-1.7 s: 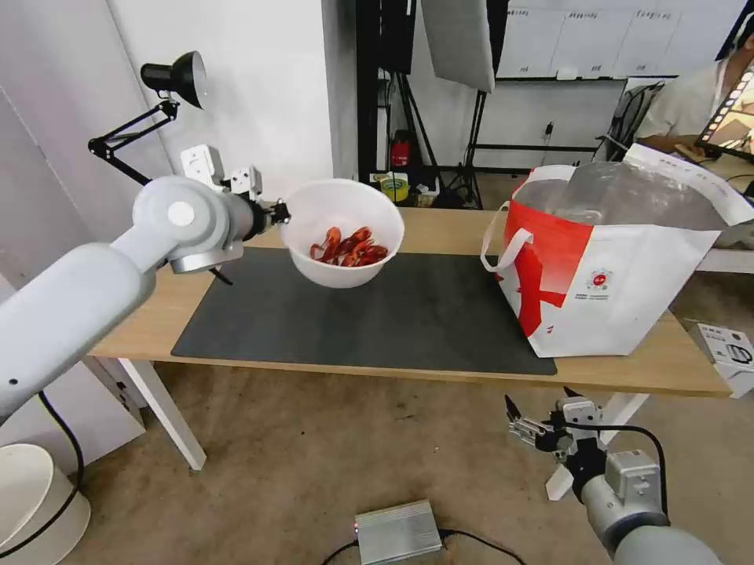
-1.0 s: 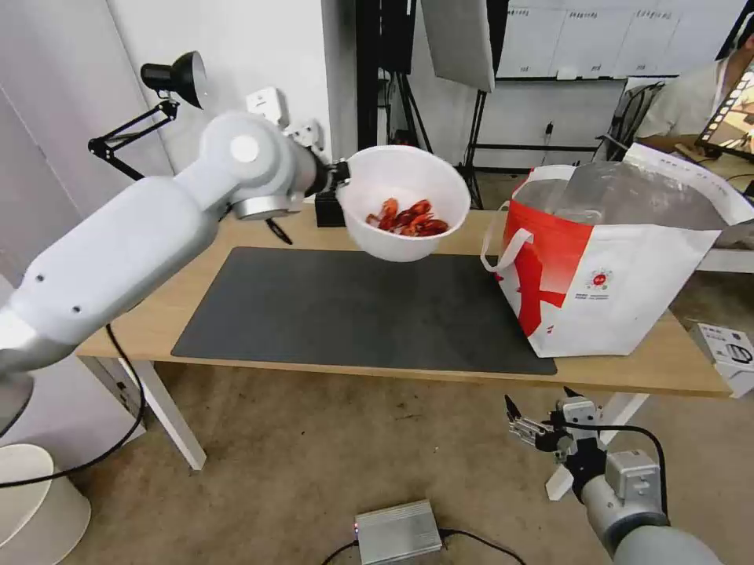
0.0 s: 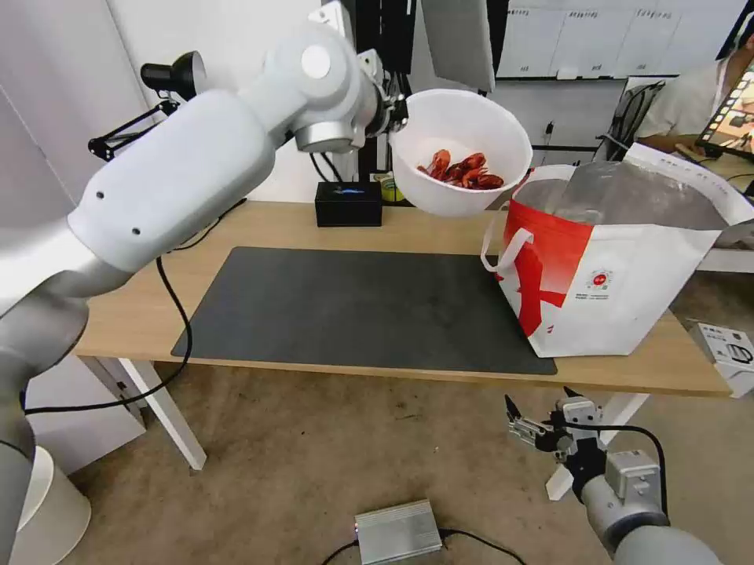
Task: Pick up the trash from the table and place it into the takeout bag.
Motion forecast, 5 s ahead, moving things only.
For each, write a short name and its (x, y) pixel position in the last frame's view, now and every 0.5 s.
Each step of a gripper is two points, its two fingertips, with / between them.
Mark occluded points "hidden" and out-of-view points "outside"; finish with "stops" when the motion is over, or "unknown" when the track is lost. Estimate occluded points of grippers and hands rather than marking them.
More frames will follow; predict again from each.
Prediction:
white plastic bowl with crayfish shells: (461, 152) (496, 147) (531, 142) (555, 144) (576, 148) (574, 155) (572, 162) (573, 164) (577, 159) stops
robot's left gripper: (400, 123)/(401, 122) (437, 112)/(437, 112) (472, 115)/(472, 115) (500, 119)/(500, 118) (509, 123)/(509, 123) (513, 131)/(513, 131) (514, 142)/(514, 142) (521, 126)/(521, 126) (526, 120)/(526, 120) (524, 125)/(524, 125) (520, 127)/(520, 127)

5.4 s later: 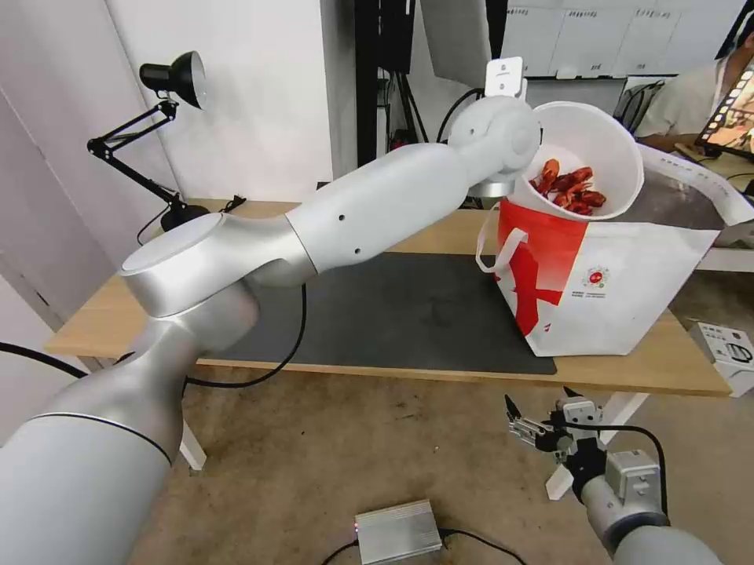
white plastic bowl with crayfish shells: (573, 164) (562, 180) (552, 197) (564, 239) stops
robot's left gripper: (520, 137)/(520, 137) (523, 140)/(523, 140) (528, 137)/(541, 138) (518, 132)/(568, 131) (486, 115)/(550, 114) (411, 134)/(469, 136) (317, 189)/(370, 190) (243, 255)/(297, 255) (235, 288)/(289, 288) (222, 351)/(276, 352) (218, 374)/(273, 373)

